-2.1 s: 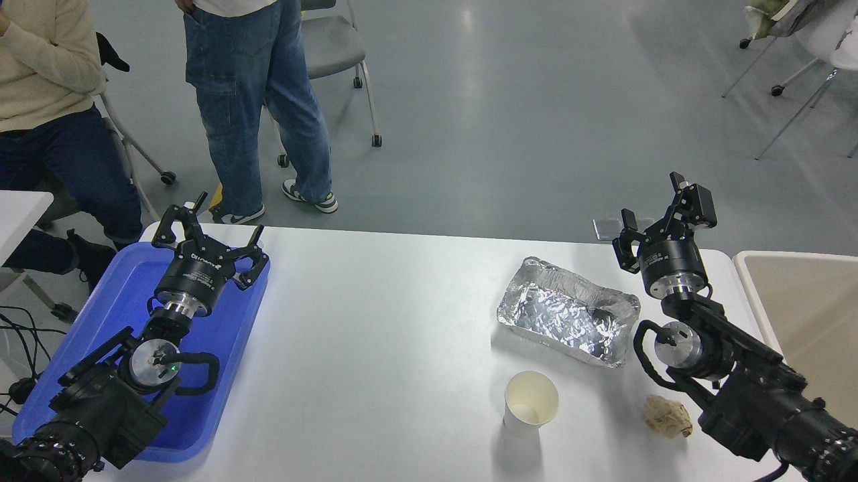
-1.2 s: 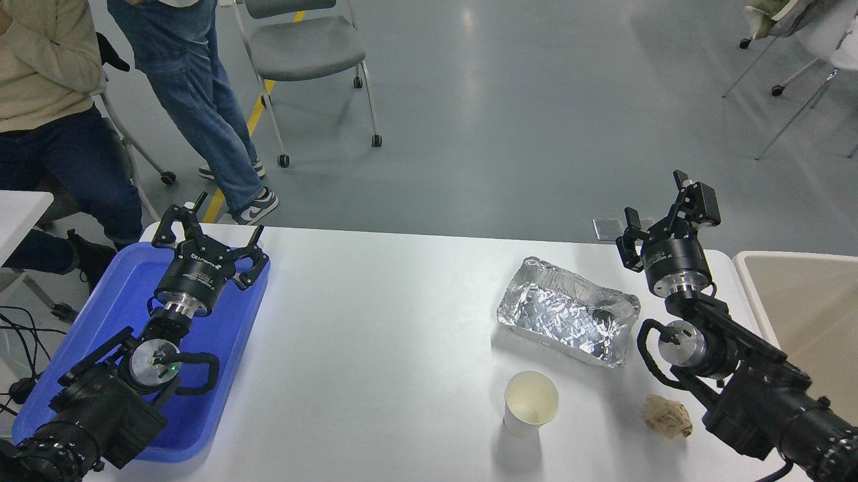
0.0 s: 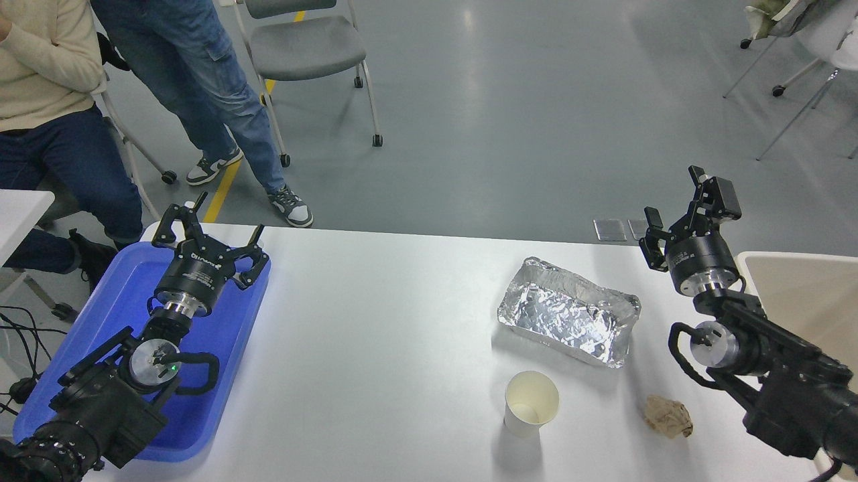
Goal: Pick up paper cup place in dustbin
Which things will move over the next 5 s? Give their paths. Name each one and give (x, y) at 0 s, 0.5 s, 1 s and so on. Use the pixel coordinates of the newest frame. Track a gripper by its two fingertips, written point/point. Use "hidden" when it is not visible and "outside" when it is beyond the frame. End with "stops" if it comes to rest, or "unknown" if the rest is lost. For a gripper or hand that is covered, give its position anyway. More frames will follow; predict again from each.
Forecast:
robot's right gripper: (685, 167)/(643, 205) (655, 181)/(638, 224) (624, 223)/(635, 263) (631, 243)/(662, 277) (628, 294)/(687, 306) (605, 264)/(677, 254) (597, 264)/(670, 249) (585, 304)/(653, 291) (552, 345)/(610, 336) (532, 381)/(585, 373) (531, 400)/(581, 393)

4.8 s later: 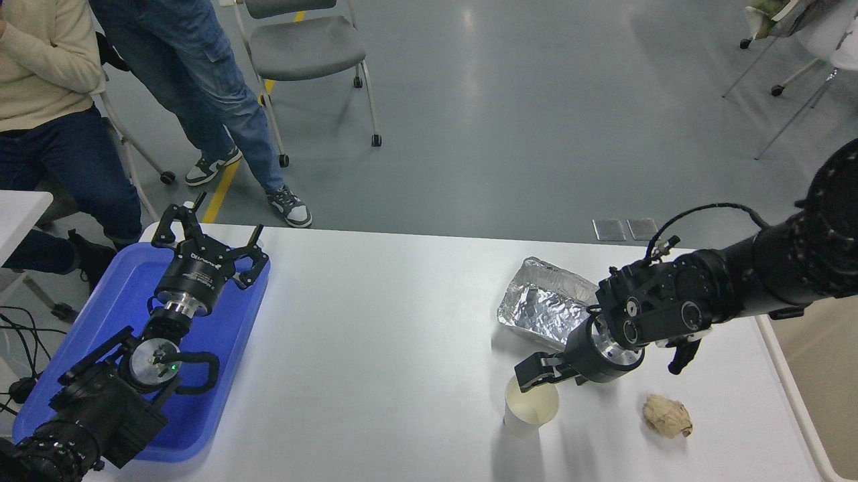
white paper cup: (531, 403) (531, 403) (532, 403) (540, 390) (572, 350) (608, 289) (643, 216) (726, 210) (830, 253) hidden hidden
robot's right gripper: (530, 392)/(581, 385) (541, 407)/(570, 403) (553, 416)/(553, 416) (556, 411)/(556, 411) (586, 374)/(586, 374) (633, 309)/(633, 309) (669, 232)/(669, 232) (740, 227)/(740, 227) outside outside outside

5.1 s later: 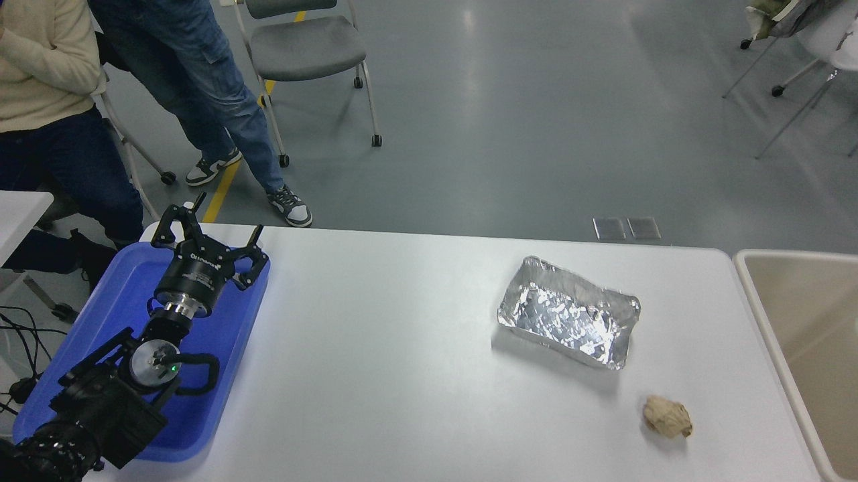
robot's right gripper: outside outside outside outside outside outside (833, 343)/outside (782, 340)/(849, 373) (762, 318)/(840, 343) (719, 258)/(802, 261) (707, 226)/(793, 219)

